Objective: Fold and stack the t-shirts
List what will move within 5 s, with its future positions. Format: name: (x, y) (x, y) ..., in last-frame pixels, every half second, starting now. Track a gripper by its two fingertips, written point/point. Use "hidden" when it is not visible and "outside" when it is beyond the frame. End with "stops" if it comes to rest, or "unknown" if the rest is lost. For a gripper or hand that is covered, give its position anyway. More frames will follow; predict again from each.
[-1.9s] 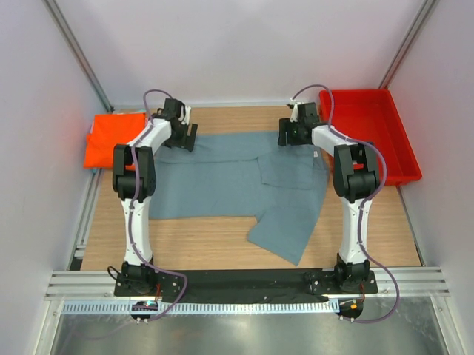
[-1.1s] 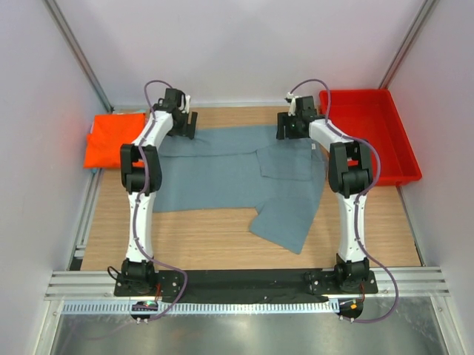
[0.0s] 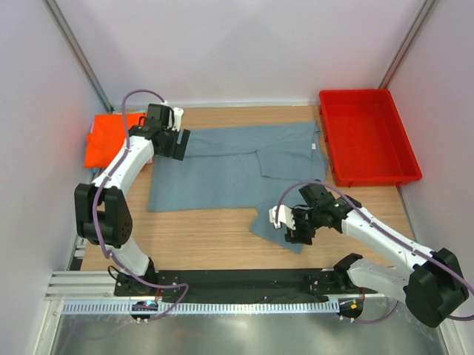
grey-blue t-shirt: (244, 176) (244, 176) (244, 176) (244, 176) (243, 175) (243, 175) (243, 175) (243, 173) (240, 165) (239, 157) (239, 154)
robot's left gripper: (159, 150)/(181, 156) (157, 149)/(179, 154) (156, 150)/(178, 156) (153, 155)/(173, 161) (151, 187)/(166, 189) (144, 202)/(156, 202) (148, 211)/(156, 211) (152, 211)/(152, 211) (147, 181)/(148, 181) (145, 168)/(146, 168) (150, 151)/(150, 151)
robot's right gripper: (291, 242)/(289, 226) (300, 257)/(297, 243) (298, 259)/(294, 245) (294, 248)/(294, 248) (297, 232)/(297, 232) (297, 229)/(297, 229) (297, 229)/(297, 229) (300, 225)/(300, 225) (305, 183)/(305, 182) (309, 142)/(309, 142) (302, 124)/(302, 124)

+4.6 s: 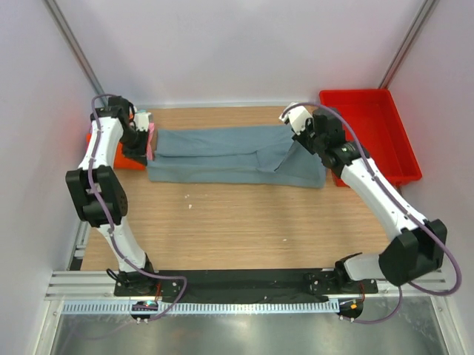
robot's left gripper: (146, 164)/(146, 164) (150, 149)/(150, 149) (150, 148)/(154, 148) (151, 134)/(165, 134) (169, 168)/(183, 170) (165, 178)/(186, 183) (157, 193)/(179, 201) (147, 182)/(165, 198) (154, 174)/(165, 186) (157, 186)/(159, 188) (163, 202)/(163, 202)
robot's right gripper: (308, 136)/(308, 136) (301, 122)/(301, 122) (294, 115)/(294, 114) (298, 118)/(308, 114) (283, 146)/(292, 143) (278, 148)/(286, 146) (274, 142)/(283, 140) (278, 147)/(287, 145) (279, 147)/(288, 145) (282, 147)/(292, 145) (284, 148)/(294, 147)

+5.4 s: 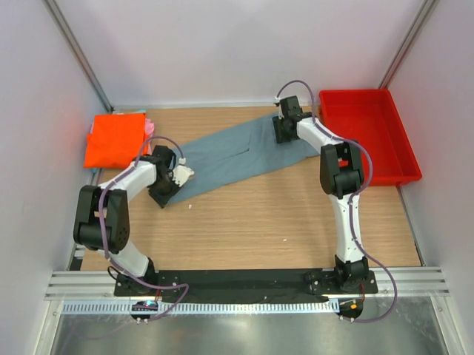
grey-blue t-shirt: (236, 156) (228, 164) (226, 167) (226, 167) (226, 167) (225, 169) (229, 173) (234, 176) (239, 180) stops
robot's left gripper: (164, 207)/(164, 207) (184, 230)/(184, 230) (183, 204)/(196, 225) (179, 219)/(187, 236) (184, 232)/(186, 235) (192, 241)/(192, 242) (220, 250)/(220, 251) (243, 254)/(243, 254) (265, 253)/(265, 254) (255, 236)/(254, 263) (222, 203)/(238, 212)
robot's right gripper: (278, 142)/(288, 141) (269, 135)/(278, 132) (273, 141)/(283, 138) (276, 150)/(286, 147) (279, 154)/(289, 152) (280, 152)/(290, 149) (272, 140)/(282, 138) (268, 137)/(278, 136) (263, 134)/(273, 133) (273, 142)/(283, 141) (275, 170)/(283, 172)

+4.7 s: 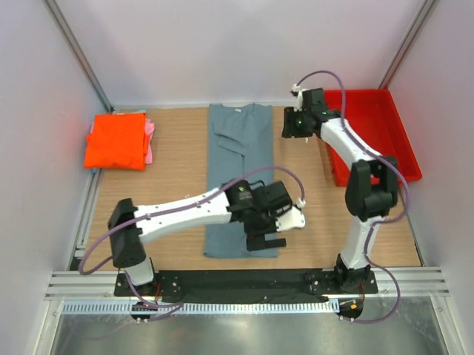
grey-blue t-shirt: (241, 181) (241, 181) (241, 181) (241, 181) (240, 181) (240, 177) (241, 159) (242, 152) stops
robot's left gripper: (256, 218)/(259, 247) (204, 220)/(221, 219) (201, 234)/(213, 226) (204, 242)/(213, 234) (208, 247)/(214, 241) (212, 243)/(212, 243) (219, 192)/(219, 192) (216, 161)/(216, 161) (209, 155)/(219, 144) (200, 190)/(213, 180) (202, 197)/(214, 186)
robot's right gripper: (282, 136)/(293, 135) (277, 206)/(285, 211) (278, 227)/(287, 235) (274, 238)/(283, 245) (268, 246)/(275, 251) (270, 247)/(270, 247) (271, 197)/(271, 197) (270, 158)/(270, 158) (273, 144)/(282, 148) (276, 182)/(284, 187) (273, 184)/(280, 189)

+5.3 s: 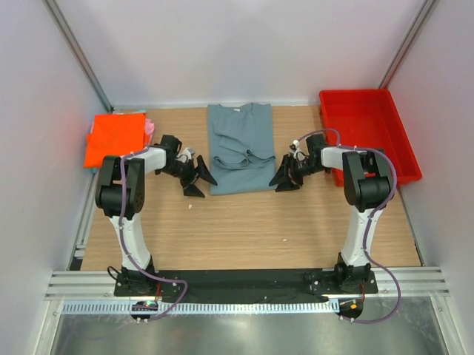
grey-blue t-shirt: (241, 149) (241, 149) (241, 149) (241, 149) (241, 149) (242, 150) (247, 151) (253, 153) (256, 157) (256, 154) (257, 146)
robot's left gripper: (205, 196)/(217, 184) (206, 196)/(217, 184) (212, 195)/(217, 190) (214, 192)/(219, 187) (215, 192)/(216, 190) (215, 192)/(216, 190) (215, 182)/(215, 182) (214, 173)/(214, 173) (223, 165)/(223, 165) (228, 143)/(228, 143) (223, 114)/(238, 111)
robot's right gripper: (269, 185)/(275, 190) (268, 185)/(273, 191) (268, 189)/(274, 196) (269, 189)/(274, 195) (271, 185)/(275, 190) (273, 186)/(273, 186) (280, 179)/(281, 180) (284, 177)/(284, 177) (286, 184)/(286, 184) (286, 169)/(286, 170) (283, 127)/(288, 131)

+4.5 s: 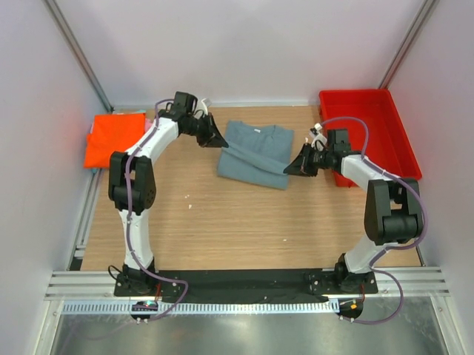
grey-blue t-shirt: (256, 155) (257, 146) (257, 143) (257, 143) (257, 143) (256, 142) (240, 148) (190, 154) (165, 147) (149, 140) (138, 139)
robot's left gripper: (227, 146)/(227, 145) (224, 115)/(238, 112) (220, 116)/(236, 113) (218, 146)/(228, 138) (228, 143)/(236, 134) (239, 142)/(239, 142) (220, 140)/(221, 140) (178, 141)/(178, 141) (151, 129)/(152, 129) (137, 122)/(138, 123) (120, 119)/(121, 119)
robot's right gripper: (286, 172)/(286, 172) (283, 127)/(288, 130) (284, 123)/(292, 127) (279, 145)/(285, 150) (275, 144)/(282, 149) (273, 144)/(279, 149) (286, 133)/(296, 133) (299, 150)/(317, 147) (302, 152)/(321, 149) (304, 153)/(323, 150) (308, 151)/(326, 149)

